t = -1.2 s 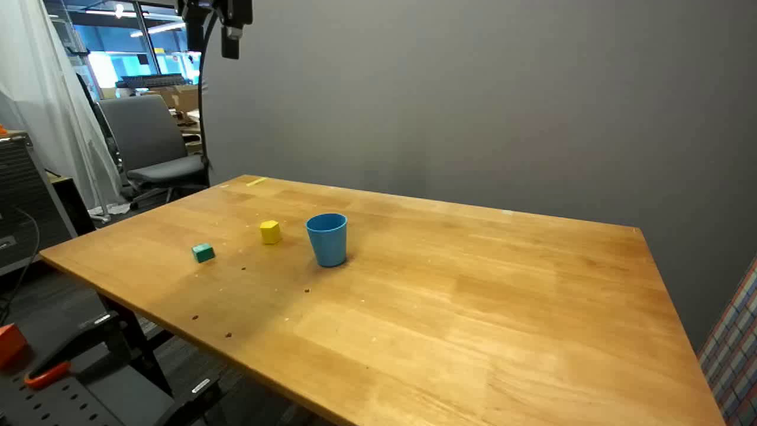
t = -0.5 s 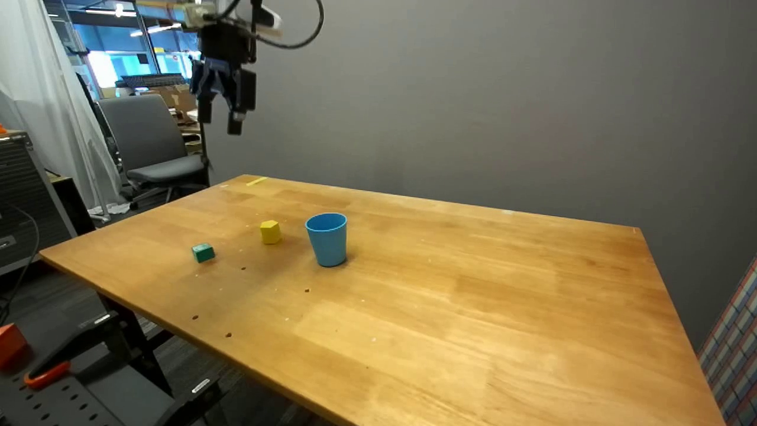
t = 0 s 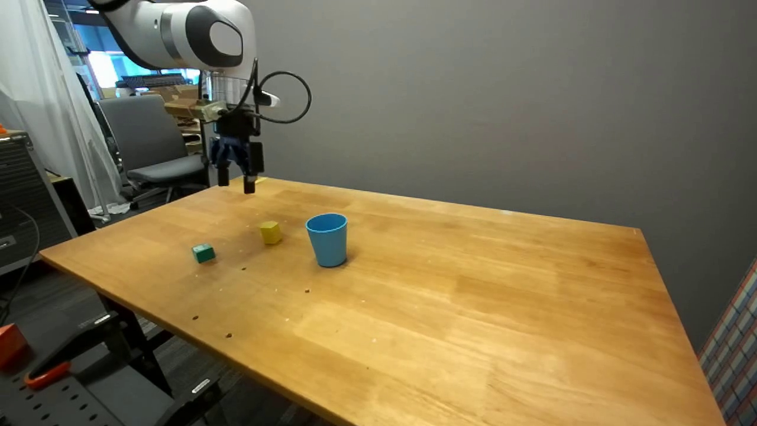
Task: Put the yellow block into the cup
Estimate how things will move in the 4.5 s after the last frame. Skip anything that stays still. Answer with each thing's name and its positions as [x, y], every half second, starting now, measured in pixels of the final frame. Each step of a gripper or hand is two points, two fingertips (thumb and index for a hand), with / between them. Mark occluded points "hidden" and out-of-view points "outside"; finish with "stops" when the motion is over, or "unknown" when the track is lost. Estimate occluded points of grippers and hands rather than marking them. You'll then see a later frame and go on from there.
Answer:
yellow block: [270, 232] [270, 232] [270, 232] [270, 232] [277, 227] [299, 202] [318, 184] [316, 209] hidden hidden
human hand: outside outside outside outside outside outside outside outside [14, 175]/[8, 181] [124, 163]/[119, 169]
gripper: [249, 193]/[225, 186] [267, 205]/[246, 205] [268, 227]/[250, 224] [278, 241]/[264, 238] [284, 237]/[275, 235] [324, 187]/[318, 187] [320, 195]/[317, 195] [316, 222]/[316, 220] [322, 205]/[319, 200] [304, 139]/[288, 138]

